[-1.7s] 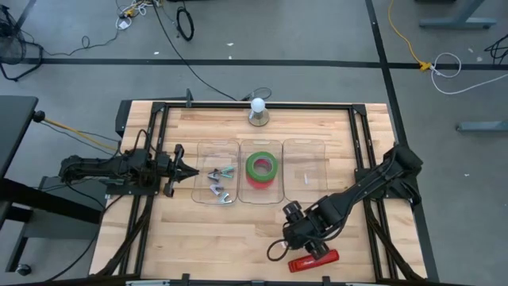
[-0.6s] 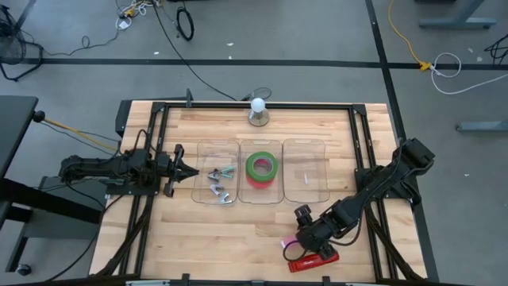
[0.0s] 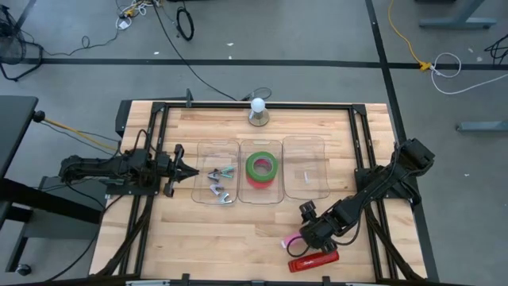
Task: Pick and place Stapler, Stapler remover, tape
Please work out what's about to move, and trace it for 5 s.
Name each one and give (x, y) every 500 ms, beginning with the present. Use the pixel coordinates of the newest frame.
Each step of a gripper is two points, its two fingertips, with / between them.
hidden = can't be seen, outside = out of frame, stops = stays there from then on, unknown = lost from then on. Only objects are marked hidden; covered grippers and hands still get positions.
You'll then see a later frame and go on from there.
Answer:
pink stapler: (304, 238) (304, 238) (304, 238) (304, 239) (301, 238) (301, 219) (303, 190) (305, 160) (306, 152) (305, 157) (305, 160)
robot's right gripper: (311, 240)/(303, 224) (310, 243)/(303, 231) (309, 241)/(304, 233) (309, 241)/(305, 234) (307, 246)/(302, 238) (305, 226)/(301, 218) (306, 192)/(305, 184) (309, 161)/(311, 154) (310, 159)/(313, 153) (303, 164)/(306, 159) (301, 164)/(305, 159)

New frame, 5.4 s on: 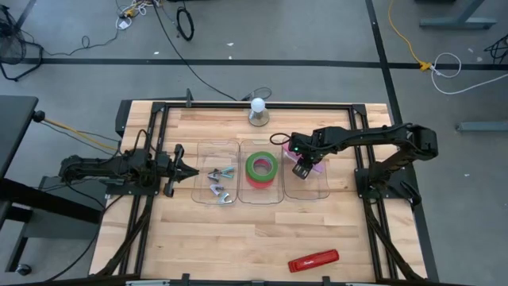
robot's right gripper: (301, 165)/(305, 159) (300, 168)/(306, 159) (300, 168)/(306, 158) (302, 173)/(306, 161) (303, 183)/(304, 169) (305, 196)/(302, 180) (310, 216)/(304, 199) (320, 244)/(311, 228) (322, 268)/(312, 252) (317, 274)/(309, 258) (313, 271)/(305, 255)

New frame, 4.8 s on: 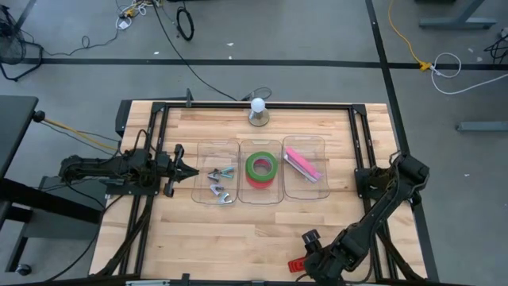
red stapler: (314, 261) (314, 261) (314, 261) (314, 261) (314, 260) (310, 259) (300, 244) (299, 209) (302, 180) (308, 174) (309, 176)
robot's right gripper: (315, 273)/(308, 257) (312, 273)/(305, 257) (315, 268)/(308, 253) (317, 267)/(311, 255) (317, 266)/(313, 257) (315, 267)/(311, 258) (302, 252)/(299, 243) (297, 216)/(296, 208) (301, 182)/(303, 175) (307, 179)/(310, 172) (307, 179)/(311, 173)

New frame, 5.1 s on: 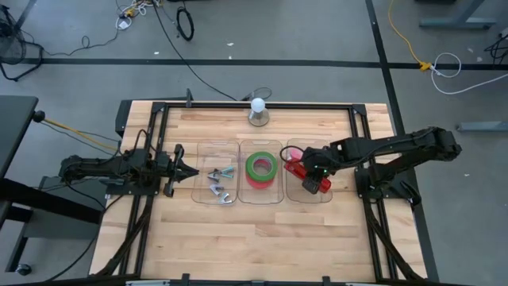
red stapler: (308, 176) (312, 170) (314, 168) (313, 167) (312, 166) (311, 165) (310, 165) (309, 164) (308, 164) (310, 166) (313, 171)
robot's right gripper: (306, 178)/(309, 172) (308, 172)/(311, 166) (313, 169)/(316, 164) (312, 169)/(315, 163) (310, 169)/(313, 163) (310, 168)/(312, 162) (309, 168)/(312, 162) (308, 168)/(310, 162) (307, 166)/(309, 160) (310, 168)/(313, 162) (311, 172)/(315, 167)

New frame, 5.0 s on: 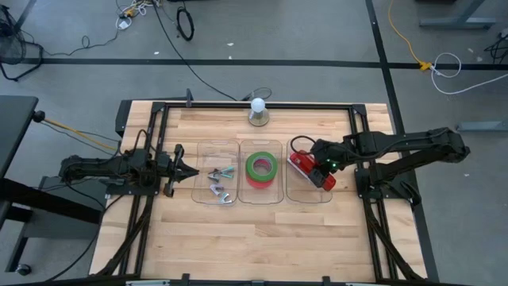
red stapler: (313, 171) (311, 175) (309, 179) (307, 180) (305, 183) stops
robot's right gripper: (311, 172)/(315, 167) (308, 177)/(312, 172) (306, 180)/(311, 176) (304, 181)/(308, 177) (302, 185)/(309, 178) (301, 185)/(308, 177) (302, 177)/(307, 170) (293, 171)/(295, 164) (288, 173)/(288, 173) (300, 178)/(300, 178) (310, 176)/(310, 176)

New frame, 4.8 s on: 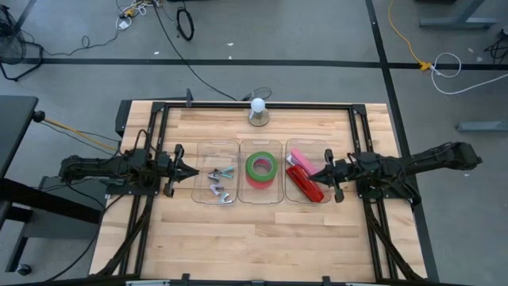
robot's right gripper: (308, 179)/(308, 179) (313, 171)/(313, 171) (316, 168)/(316, 168) stops

